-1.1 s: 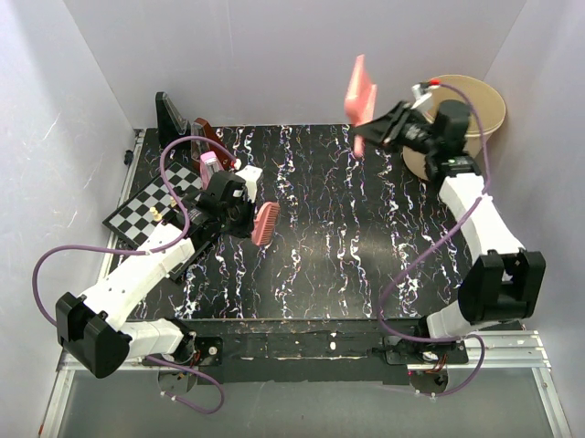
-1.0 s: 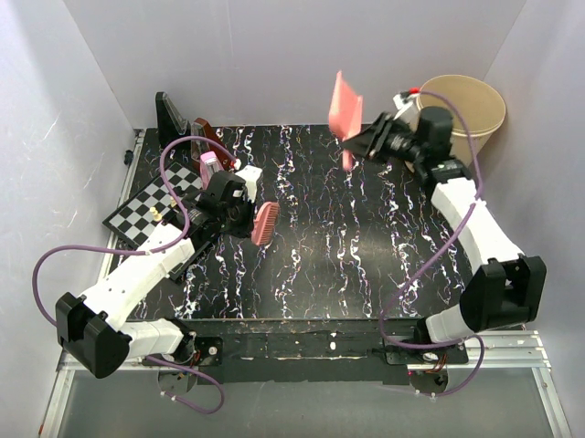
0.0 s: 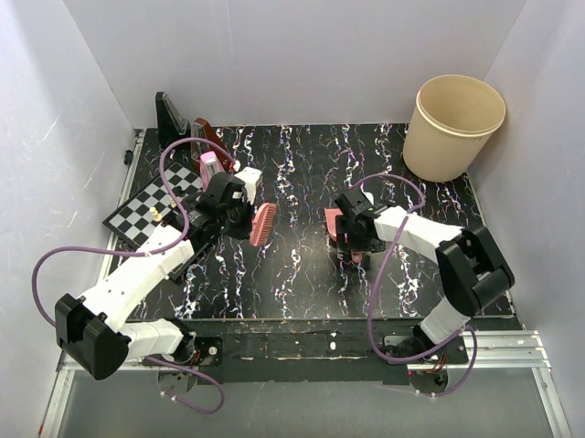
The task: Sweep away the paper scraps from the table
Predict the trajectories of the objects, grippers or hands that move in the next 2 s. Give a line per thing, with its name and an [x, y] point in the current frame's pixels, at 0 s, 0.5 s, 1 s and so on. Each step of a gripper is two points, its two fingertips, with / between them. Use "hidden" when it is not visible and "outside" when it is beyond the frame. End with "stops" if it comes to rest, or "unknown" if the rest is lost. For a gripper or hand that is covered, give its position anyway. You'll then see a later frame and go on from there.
pink hand brush: [259, 224] [277, 233] [302, 250] stops
robot's left gripper: [248, 227]/[251, 228] [268, 234]/[270, 235] [269, 244]/[296, 238] [221, 243]/[252, 240] [214, 249]/[243, 247]
robot's right gripper: [344, 252]/[370, 251] [356, 240]/[383, 241] [368, 238]/[395, 241] [370, 237]/[396, 240] [372, 244]/[398, 246]

